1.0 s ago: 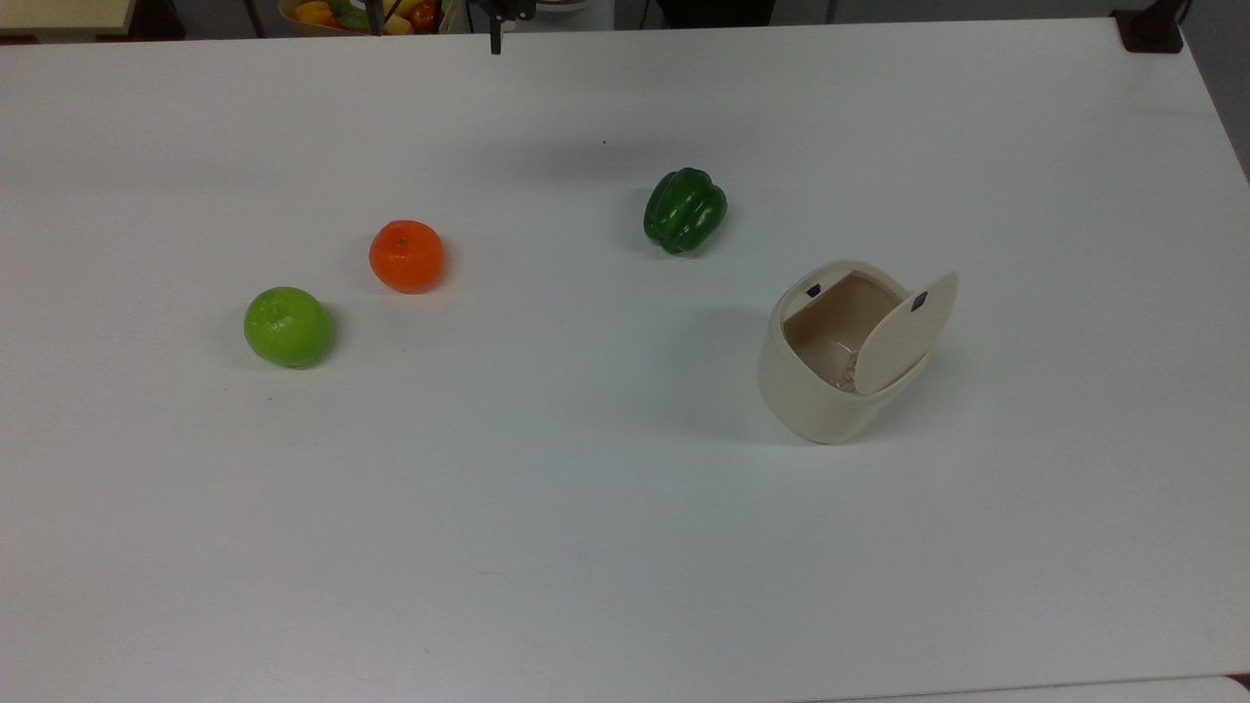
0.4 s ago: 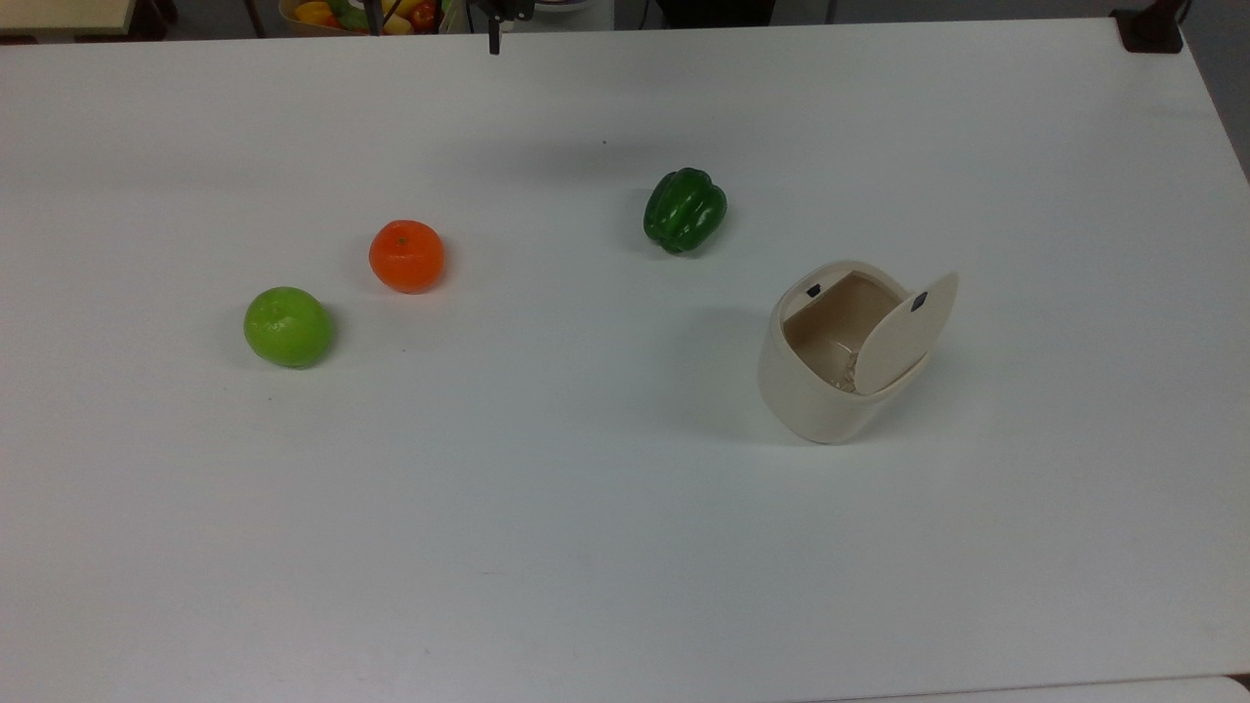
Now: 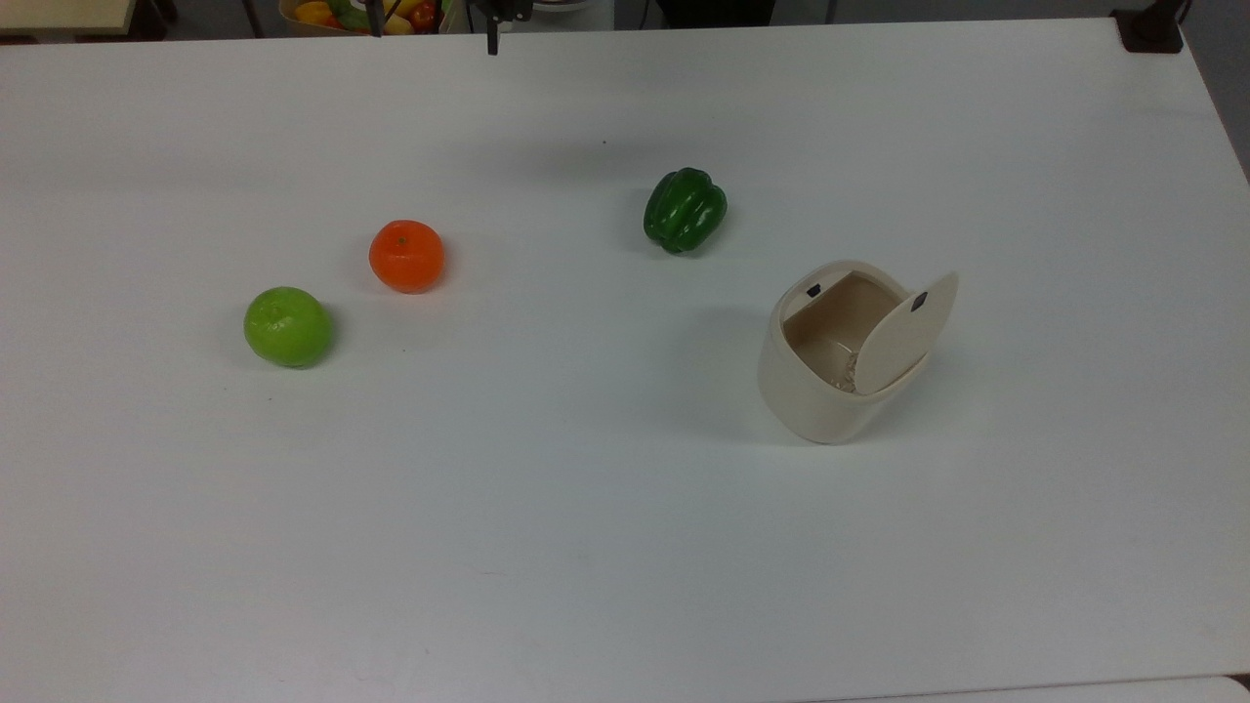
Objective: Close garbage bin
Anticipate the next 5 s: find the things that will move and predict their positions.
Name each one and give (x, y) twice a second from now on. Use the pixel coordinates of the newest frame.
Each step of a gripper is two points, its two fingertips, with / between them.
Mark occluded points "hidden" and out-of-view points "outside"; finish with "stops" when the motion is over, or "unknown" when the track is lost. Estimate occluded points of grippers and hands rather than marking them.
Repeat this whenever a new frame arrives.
white garbage bin lid: (906, 334) (906, 334) (906, 334) (906, 334) (906, 334) (906, 334) (906, 334) (904, 333) (890, 326) (870, 323) (859, 325)
gripper: (388, 32)/(490, 49) (434, 50)/(447, 53) (445, 59)/(446, 59) (564, 146)/(565, 146) (743, 220)/(744, 220) (892, 294)/(892, 293) (954, 305)/(955, 304) (947, 307)/(948, 306) (909, 307)/(910, 306) (859, 294)/(859, 293) (838, 297)/(839, 296)

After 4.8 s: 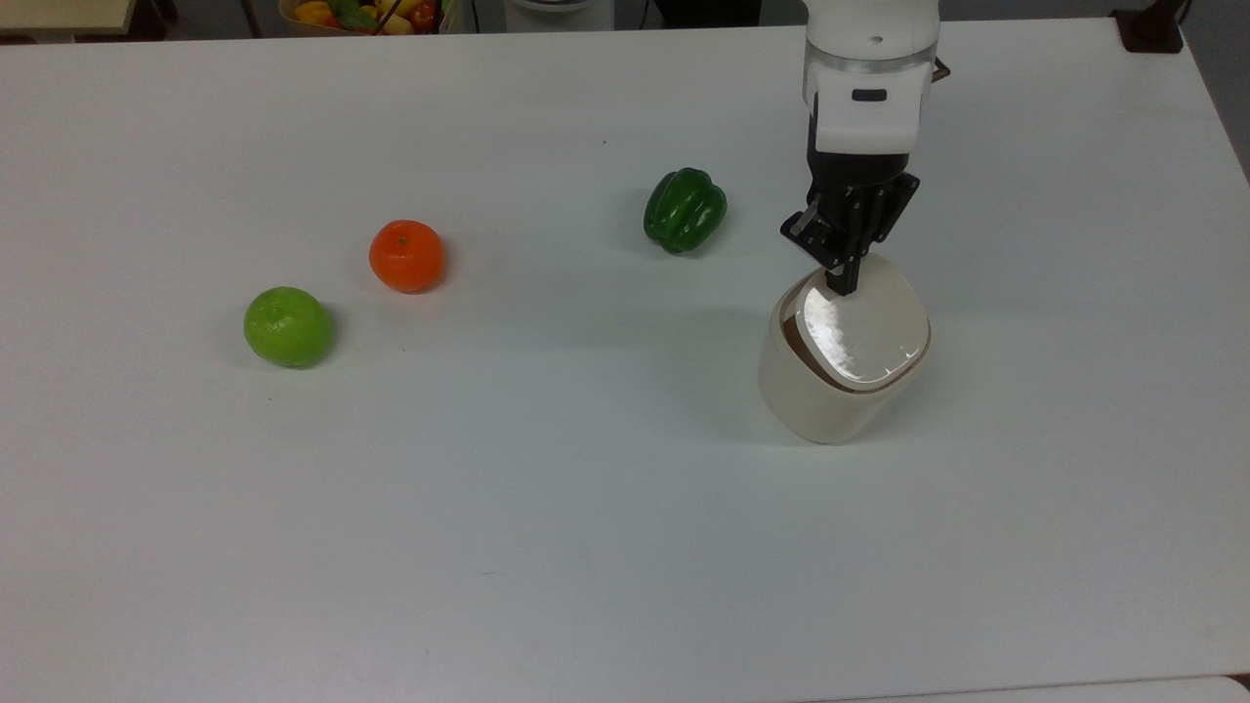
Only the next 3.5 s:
gripper: (845, 294)/(845, 293) (832, 304)/(832, 304) (831, 307)/(831, 306) (834, 296)/(835, 295) (755, 200)/(756, 200) (578, 130)/(580, 129) (465, 62)/(470, 62) (421, 51)/(484, 58)

